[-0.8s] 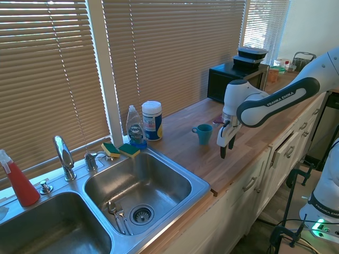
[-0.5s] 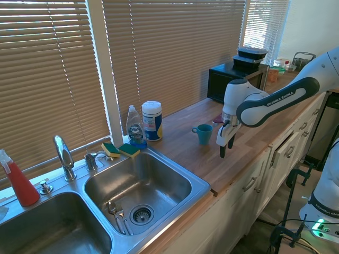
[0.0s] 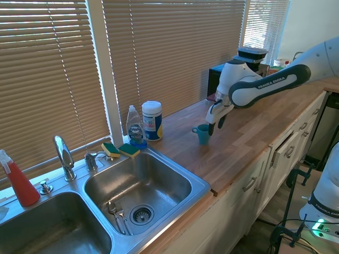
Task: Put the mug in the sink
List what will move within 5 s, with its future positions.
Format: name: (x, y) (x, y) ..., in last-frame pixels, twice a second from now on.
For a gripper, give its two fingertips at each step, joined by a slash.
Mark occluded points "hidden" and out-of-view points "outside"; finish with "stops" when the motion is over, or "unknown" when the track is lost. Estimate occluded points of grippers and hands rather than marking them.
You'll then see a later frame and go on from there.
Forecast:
teal mug: (204, 134) (204, 134) (204, 134) (204, 134) (205, 133) (201, 132) (180, 144) (156, 169) (153, 178) (151, 187) (149, 193)
gripper: (218, 129)/(210, 136) (203, 132)/(193, 139) (202, 137)/(193, 144) (202, 138)/(197, 142) (201, 139)/(199, 140) (198, 135)/(198, 135) (175, 148)/(175, 148) (148, 180)/(148, 180) (145, 199)/(145, 199) (144, 199)/(144, 199) (143, 191)/(140, 194)

